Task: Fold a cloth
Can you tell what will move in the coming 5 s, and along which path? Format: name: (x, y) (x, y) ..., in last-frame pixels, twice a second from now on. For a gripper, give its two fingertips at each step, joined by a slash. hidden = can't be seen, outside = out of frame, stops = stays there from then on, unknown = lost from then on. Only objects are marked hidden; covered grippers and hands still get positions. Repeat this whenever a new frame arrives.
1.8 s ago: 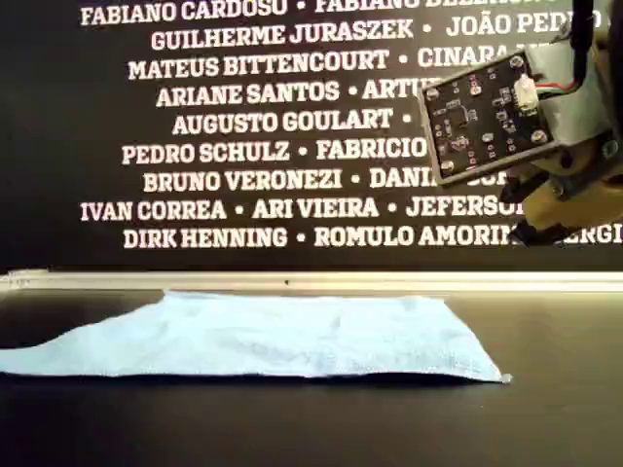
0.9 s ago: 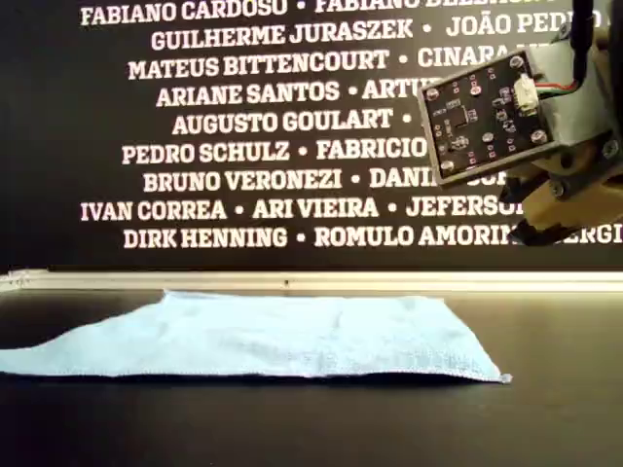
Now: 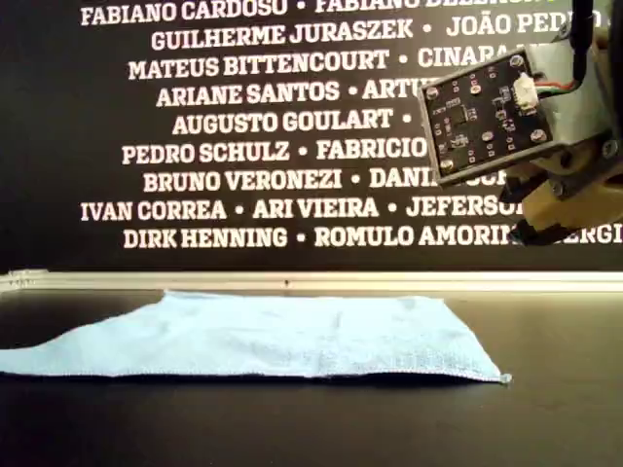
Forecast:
light blue cloth: (274, 339) (274, 339) (274, 339) (274, 339) (275, 339) (276, 339) (276, 339) (282, 341) (288, 343) stops
left gripper: outside outside outside outside outside outside (21, 376)/(62, 328) (24, 374)/(52, 340) (26, 373)/(42, 353) (20, 370)/(27, 359) (3, 367)/(5, 358)
right gripper: (510, 238)/(500, 198) (509, 237)/(496, 198) (506, 226)/(491, 188) (504, 338)/(487, 303) (497, 351)/(478, 312) (489, 364)/(469, 322) (482, 377)/(459, 332) (488, 380)/(470, 346) (494, 384)/(480, 361) (498, 384)/(487, 368) (499, 377)/(489, 365)

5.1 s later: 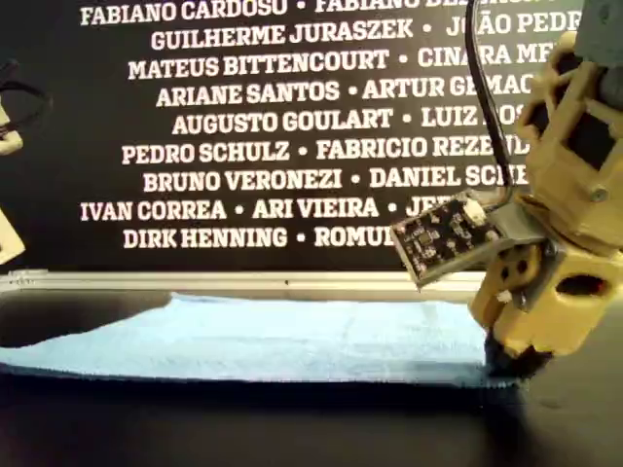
light blue cloth: (289, 344) (294, 328) (298, 312) (303, 297) (301, 302) (294, 311) stops
left gripper: (0, 366)/(0, 358) (67, 328)/(71, 322) (135, 290)/(142, 285) (165, 266)/(174, 262) (172, 274)/(181, 270) (180, 286)/(189, 266) (182, 277)/(189, 249) (150, 193)/(157, 163) (43, 39)/(49, 27) outside outside
right gripper: (499, 376)/(490, 364) (473, 323)/(464, 314) (446, 271)/(439, 264) (442, 241)/(436, 235) (448, 259)/(442, 254) (450, 265)/(433, 255) (451, 239)/(431, 228) (463, 115)/(443, 105) (489, 34)/(479, 18) (558, 119)/(542, 95) (605, 232)/(585, 196)

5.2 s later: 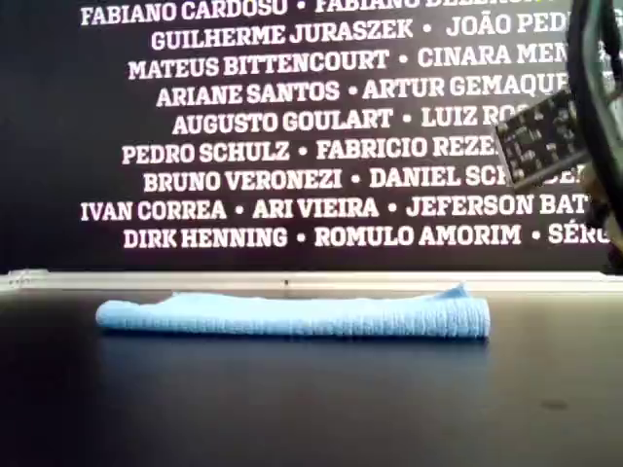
light blue cloth: (295, 315) (295, 315) (295, 315) (295, 315) (296, 315) (297, 315) (298, 315) (297, 314) (297, 315) (291, 316) (265, 307)
left gripper: outside outside (0, 348)/(19, 292) (53, 341)/(83, 292) (95, 335)/(120, 290) (108, 332)/(132, 287) (113, 330)/(136, 286) (114, 329)/(133, 294) (111, 328)/(117, 314) (92, 325)/(99, 311) (33, 299)/(39, 290)
right gripper: (604, 270)/(586, 226) (592, 315)/(572, 263) (518, 347)/(501, 302) (466, 323)/(453, 279) (450, 334)/(434, 289) (453, 339)/(436, 294) (454, 337)/(439, 293) (451, 325)/(441, 300) (452, 328)/(446, 316) (459, 336)/(453, 325) (468, 316)/(462, 305)

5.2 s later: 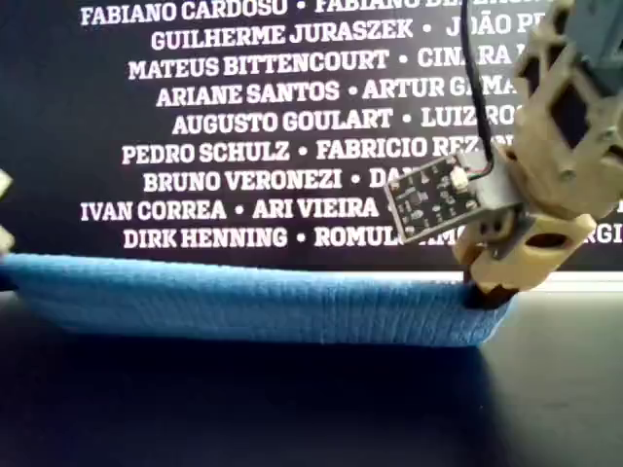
light blue cloth: (255, 304) (241, 331) (258, 354) (266, 359) (268, 359) (268, 359) (267, 359) (265, 359) (262, 356) (257, 351) (227, 344)
right gripper: (472, 307)/(466, 297) (489, 351)/(482, 323) (502, 356)/(485, 324) (509, 310)/(493, 266) (507, 239)/(491, 200) (524, 327)/(495, 280) (534, 403)/(496, 349) (525, 397)/(489, 347) (508, 365)/(481, 329) (486, 315)/(472, 300) (360, 275)/(352, 268)

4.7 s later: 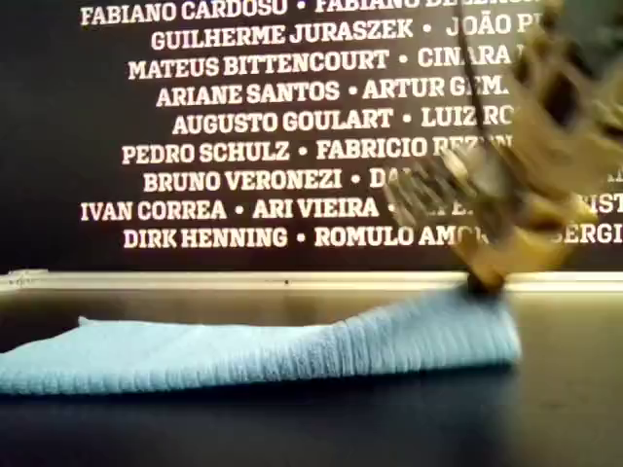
light blue cloth: (255, 349) (208, 341) (141, 329) (115, 329) (119, 344) stops
right gripper: (477, 295)/(469, 288) (282, 262)/(274, 255) (86, 230)/(78, 224) (4, 271)/(0, 265) (6, 273)/(0, 245) (128, 202)/(111, 174) (257, 184)/(237, 159) (389, 202)/(373, 181) (521, 220)/(508, 203) (589, 228)/(581, 213) (613, 229)/(611, 214)

